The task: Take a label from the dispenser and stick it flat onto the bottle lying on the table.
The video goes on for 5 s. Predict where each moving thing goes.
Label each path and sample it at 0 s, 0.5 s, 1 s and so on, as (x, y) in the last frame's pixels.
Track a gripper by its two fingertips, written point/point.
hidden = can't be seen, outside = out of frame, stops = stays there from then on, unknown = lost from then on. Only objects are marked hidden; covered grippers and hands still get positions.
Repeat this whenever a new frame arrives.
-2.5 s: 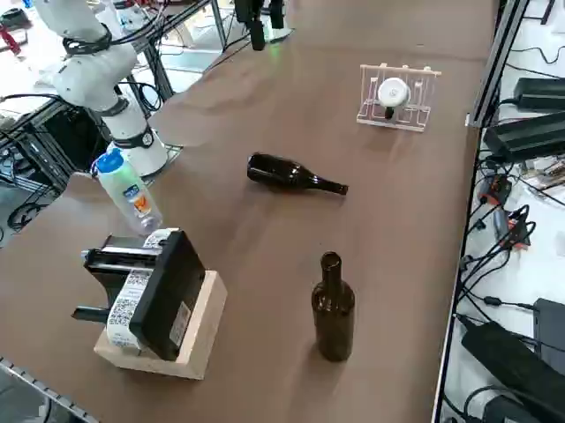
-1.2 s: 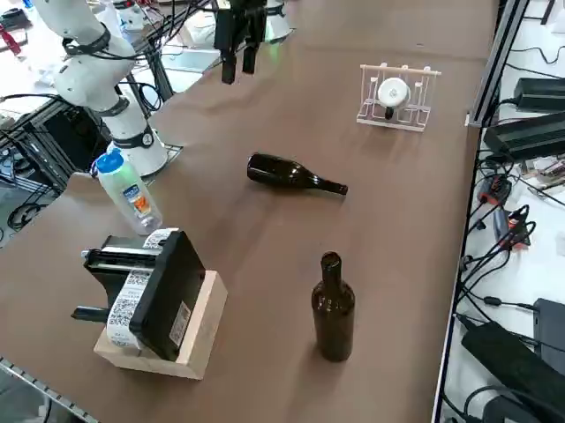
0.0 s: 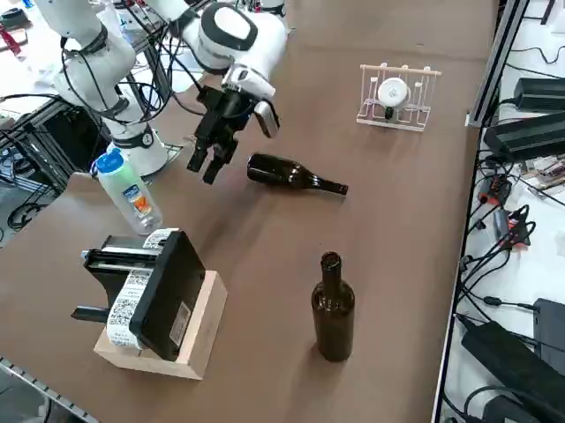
white printed label: (158, 239) (158, 239) (158, 239) (158, 239) (158, 239) (158, 238) (158, 237) (158, 236) (157, 235) (155, 230) (152, 225)
gripper: (192, 170)/(207, 183) (182, 199)/(196, 215) (168, 216)/(181, 231) (166, 222)/(178, 236) (160, 221)/(171, 236) (157, 221)/(167, 235) (158, 223)/(166, 234) (159, 227)/(162, 231) (160, 228)/(161, 229) (158, 225)/(158, 226) (153, 216)/(153, 217)

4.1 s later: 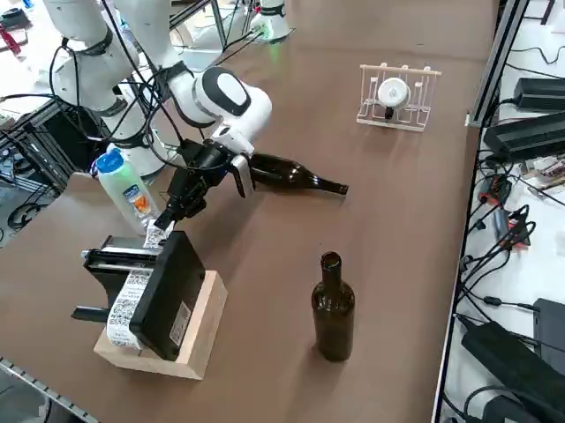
white printed label: (157, 234) (155, 229) (150, 224) (143, 219) (137, 215) (157, 201) (205, 178) (250, 163) (264, 158) (268, 155) (271, 152)
gripper: (160, 228)/(160, 229) (157, 223)/(157, 224) (153, 215)/(153, 216) (148, 211)/(148, 211) (136, 204)/(136, 204) (151, 195)/(152, 196) (206, 170)/(207, 170) (254, 157)/(254, 157) (270, 150)/(270, 150) stops

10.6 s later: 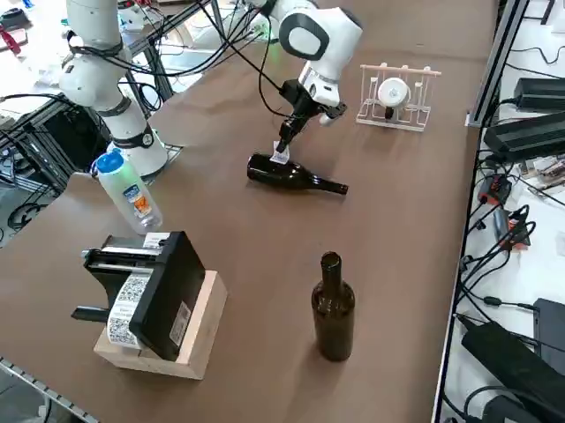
gripper: (281, 150)/(282, 149) (278, 152)/(285, 147) (283, 150)/(293, 143) (289, 148)/(299, 142) (289, 146)/(291, 145) (288, 149)/(288, 149) (287, 154)/(288, 154) stops

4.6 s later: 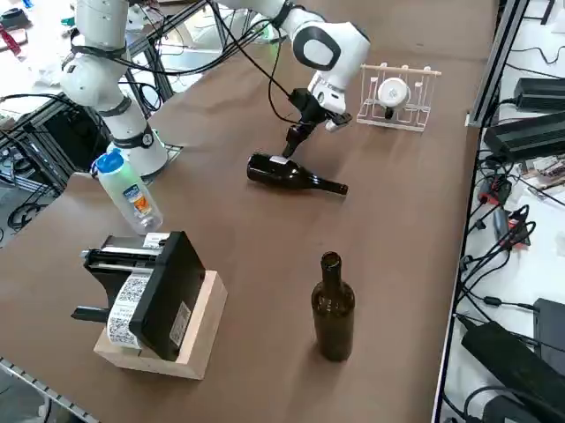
gripper: (287, 156)/(287, 155) (286, 156)/(287, 156) (285, 155)/(285, 155) (282, 156)/(282, 156) (281, 157)/(282, 157) (281, 159)/(281, 159) (287, 154)/(287, 154) (299, 125)/(305, 124) (294, 113)/(308, 105) (283, 83)/(300, 70) (284, 71)/(298, 51)

